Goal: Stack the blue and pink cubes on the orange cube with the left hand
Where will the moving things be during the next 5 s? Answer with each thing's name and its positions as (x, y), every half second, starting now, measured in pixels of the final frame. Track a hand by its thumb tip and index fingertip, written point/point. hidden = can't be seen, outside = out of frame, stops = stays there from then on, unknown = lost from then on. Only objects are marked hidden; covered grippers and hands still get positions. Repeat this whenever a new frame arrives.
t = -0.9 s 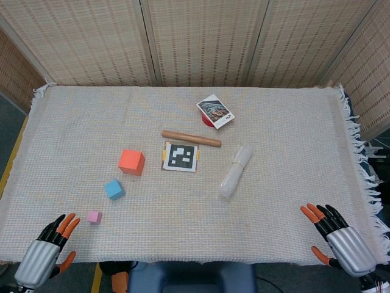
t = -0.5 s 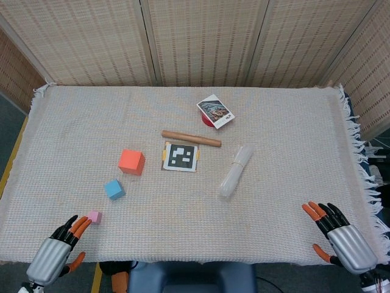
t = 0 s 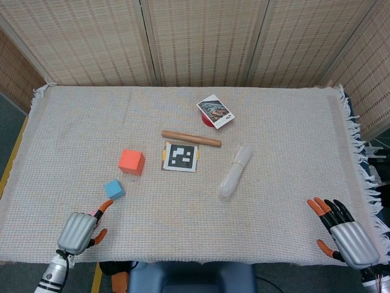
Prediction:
blue cube: (115, 190) (115, 190) (115, 190) (114, 189) (114, 185) (122, 173) (131, 162) (137, 157) (135, 155) (129, 156) (129, 158)
left robot hand: (106, 230)/(112, 201) (115, 211)/(116, 184) (116, 200)/(115, 175) (114, 198)/(112, 177) (112, 194)/(112, 175) (118, 181)/(123, 163) (126, 170)/(134, 153) (131, 164)/(141, 148) (128, 163)/(139, 147) (123, 164)/(134, 148) (122, 166)/(133, 151)
right robot hand: (317, 240)/(308, 201) (321, 238)/(313, 197) (324, 237)/(316, 196) (325, 238)/(317, 197) (326, 238)/(318, 197) (328, 236)/(321, 195) (330, 234)/(325, 193) stops

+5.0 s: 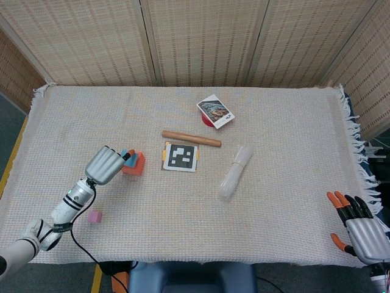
pink cube: (94, 217) (94, 217) (94, 217) (94, 217) (94, 217) (94, 217) (94, 217) (94, 216) (95, 199) (110, 174) (124, 156)
left robot hand: (122, 166)/(133, 151) (123, 166)/(134, 151) (123, 166)/(134, 150) (123, 165)/(134, 148) (122, 170)/(132, 152) (94, 236)/(104, 211) (90, 228)/(97, 205) (92, 223)/(96, 210) (92, 205)/(97, 192) (107, 180)/(112, 167) (122, 162)/(128, 149)
right robot hand: (331, 234)/(327, 193) (331, 234)/(327, 193) (331, 234)/(327, 192) (331, 234)/(327, 193) (333, 234)/(328, 192) (327, 236)/(322, 195) (326, 237)/(321, 197) (326, 237)/(321, 196) (326, 235)/(321, 194) (330, 232)/(326, 191) (335, 228)/(333, 187)

